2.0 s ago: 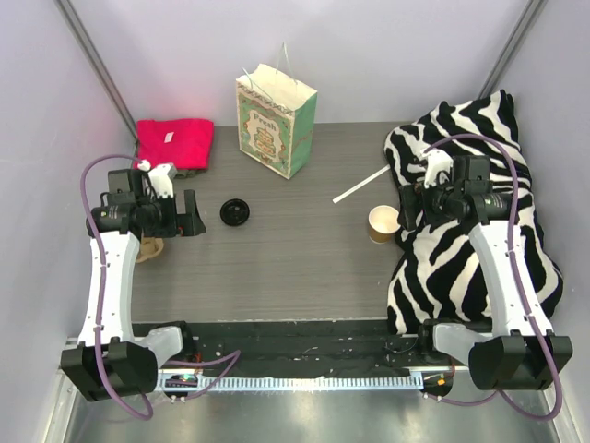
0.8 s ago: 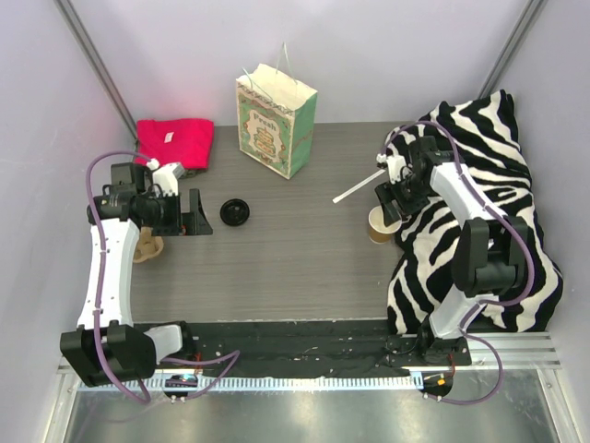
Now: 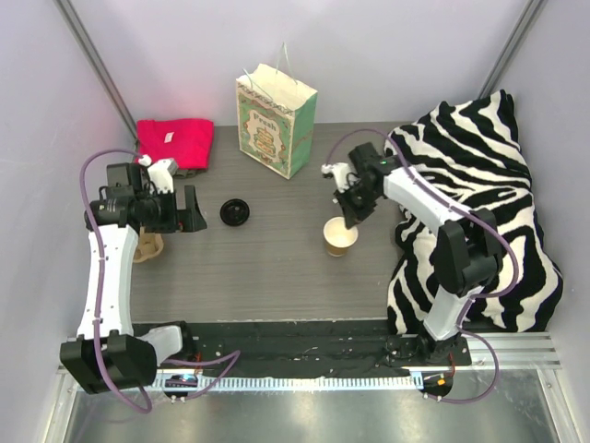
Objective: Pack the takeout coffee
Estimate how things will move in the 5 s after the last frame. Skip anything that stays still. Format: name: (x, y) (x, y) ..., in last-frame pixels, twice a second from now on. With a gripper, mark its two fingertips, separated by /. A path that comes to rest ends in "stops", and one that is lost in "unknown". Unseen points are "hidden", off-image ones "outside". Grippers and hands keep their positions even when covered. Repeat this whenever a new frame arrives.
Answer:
brown paper cup: (340, 236) (301, 244) stops
black cup lid: (234, 212) (234, 212) (234, 212) (233, 213) (233, 214) (237, 209) (268, 194) (290, 214) (294, 200) (295, 190) (295, 185)
robot's left gripper: (175, 226)/(206, 224) (179, 222)/(209, 221) (185, 221)/(213, 223) (223, 212)/(239, 225) (234, 220)/(240, 227) (240, 228)/(240, 229) (275, 207)/(275, 208) (288, 222)/(288, 222) (293, 206)/(292, 206) (294, 192)/(294, 193) (294, 191)/(294, 191)
robot's right gripper: (350, 226)/(350, 225) (309, 233)/(309, 232) (303, 240)/(315, 224) (334, 194)/(356, 176) (345, 195)/(369, 178) (355, 182)/(379, 158) (351, 174)/(371, 143) (334, 216)/(344, 178) (310, 191)/(318, 178) (310, 188)/(315, 179) (307, 185)/(310, 176)

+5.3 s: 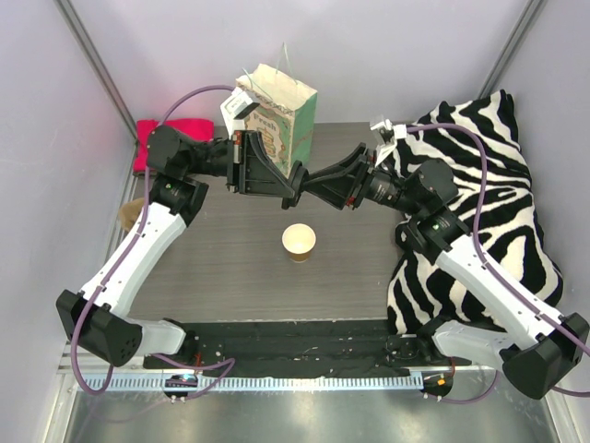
black cup lid: (295, 185) (295, 184) (300, 178) (306, 199) (308, 218) (298, 231) (299, 232) (298, 233) stops
robot's left gripper: (294, 190)/(294, 191) (294, 191)/(294, 191) (298, 187)/(288, 195) (225, 179)/(251, 177) (183, 206)/(215, 198) (199, 223)/(227, 211) (220, 224)/(242, 210) (230, 220)/(246, 206) stops
robot's right gripper: (304, 183)/(307, 176) (303, 179)/(305, 176) (309, 175)/(310, 175) (326, 181)/(326, 181) (319, 210)/(319, 209) (305, 215)/(305, 215) (307, 219)/(307, 219) (306, 221)/(306, 221) stops

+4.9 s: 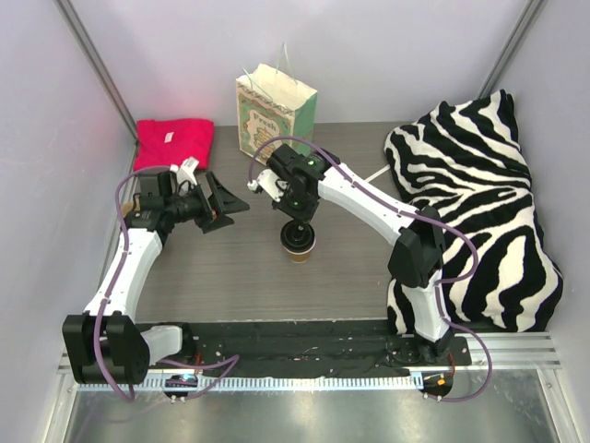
robot's left gripper: (233, 220)/(248, 205) (233, 221)/(248, 207) (233, 222)/(248, 208) (235, 223)/(249, 210) (257, 222)/(263, 217) (291, 229)/(291, 229) (297, 233)/(297, 233) (297, 239)/(297, 238) stops
robot's right gripper: (303, 224)/(304, 222) (305, 226)/(306, 224) (303, 228)/(304, 224) (300, 234)/(307, 218) (311, 207)/(315, 203) (300, 234)/(300, 235) (300, 239)/(300, 239) (301, 242)/(302, 242) (304, 243)/(304, 243) (305, 242)/(305, 243) (305, 221)/(305, 221)

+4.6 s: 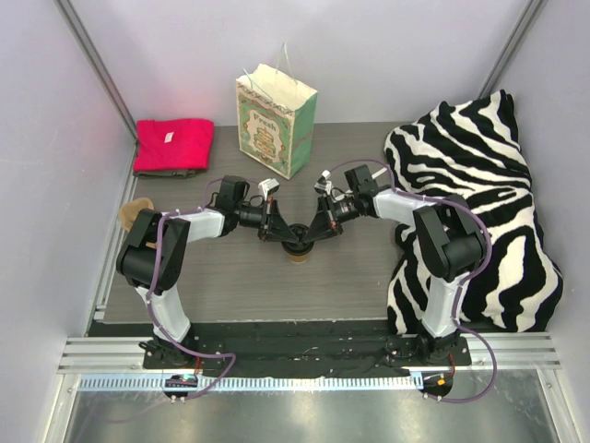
robot's left gripper: (297, 240)/(297, 240) (297, 241)/(297, 241) (298, 241)/(298, 241) (298, 240)/(299, 240) (298, 242)/(298, 242) (301, 233)/(301, 233) (298, 252)/(298, 251) (294, 254)/(295, 254) (298, 223)/(298, 223) (296, 232)/(296, 232) (296, 232)/(296, 232)
robot's right gripper: (306, 240)/(306, 240) (302, 220)/(302, 220) (303, 236)/(303, 236) (305, 236)/(305, 236) (296, 228)/(296, 228) (290, 235)/(290, 235) (291, 234)/(291, 234) (290, 234)/(290, 235) (295, 214)/(295, 214) (298, 226)/(298, 226) (296, 209)/(296, 209)

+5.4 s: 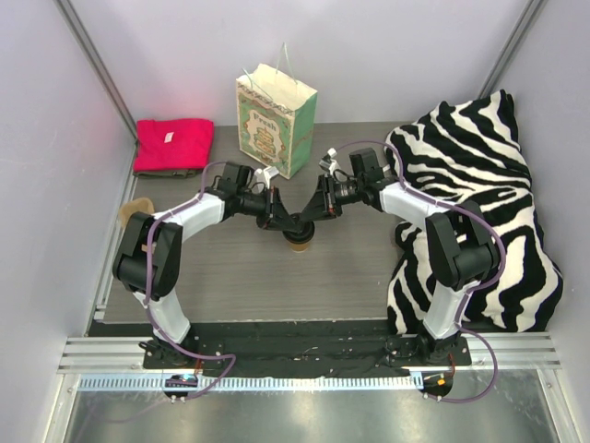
brown paper cup: (299, 233) (299, 233) (301, 233) (304, 233) (306, 234) (307, 234) stops
black cup lid: (299, 228) (299, 228) (301, 228) (304, 228) (306, 230) (307, 229) stops
robot's left gripper: (296, 229)/(297, 228) (298, 228)/(298, 228) (299, 228)/(299, 227) (301, 219)/(305, 215) (299, 220)/(303, 216) (302, 229)/(304, 228) (302, 230)/(303, 229) (304, 227)/(305, 226) (313, 229)/(313, 229) stops
robot's right gripper: (300, 218)/(303, 219) (305, 230)/(307, 231) (306, 231)/(307, 232) (300, 228)/(302, 230) (308, 213)/(309, 214) (308, 223)/(310, 224) (308, 219)/(309, 221) (308, 210)/(309, 211) (308, 211)/(309, 212) (309, 213)/(310, 214) (315, 223)/(316, 224)

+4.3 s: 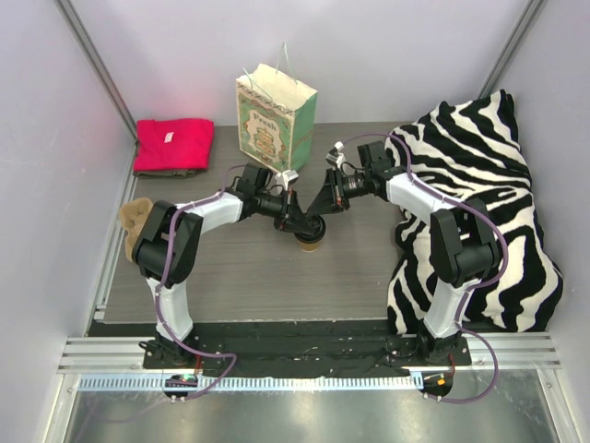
robot's right gripper: (308, 212)/(310, 213) (314, 222)/(315, 223) (316, 215)/(319, 218) (333, 215)/(337, 216) (329, 219)/(334, 221) (327, 220)/(330, 220) (325, 216)/(329, 217) (322, 217)/(325, 217) (323, 217)/(323, 217) (319, 218)/(319, 218) (316, 216)/(318, 216)

